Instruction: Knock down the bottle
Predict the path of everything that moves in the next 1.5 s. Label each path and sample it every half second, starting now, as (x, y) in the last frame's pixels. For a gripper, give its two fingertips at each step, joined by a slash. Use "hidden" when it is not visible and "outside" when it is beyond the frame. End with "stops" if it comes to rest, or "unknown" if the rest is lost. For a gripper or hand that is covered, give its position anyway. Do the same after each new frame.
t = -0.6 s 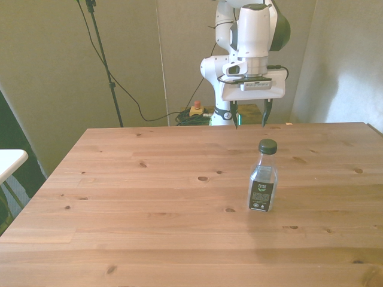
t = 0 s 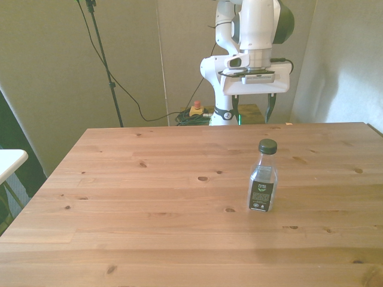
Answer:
clear bottle with dark cap: (263, 178) (263, 178) (263, 178) (263, 186)
robot gripper: (239, 124)/(266, 124) (253, 129)/(273, 129) (262, 138)/(270, 138) (263, 162)/(266, 162)

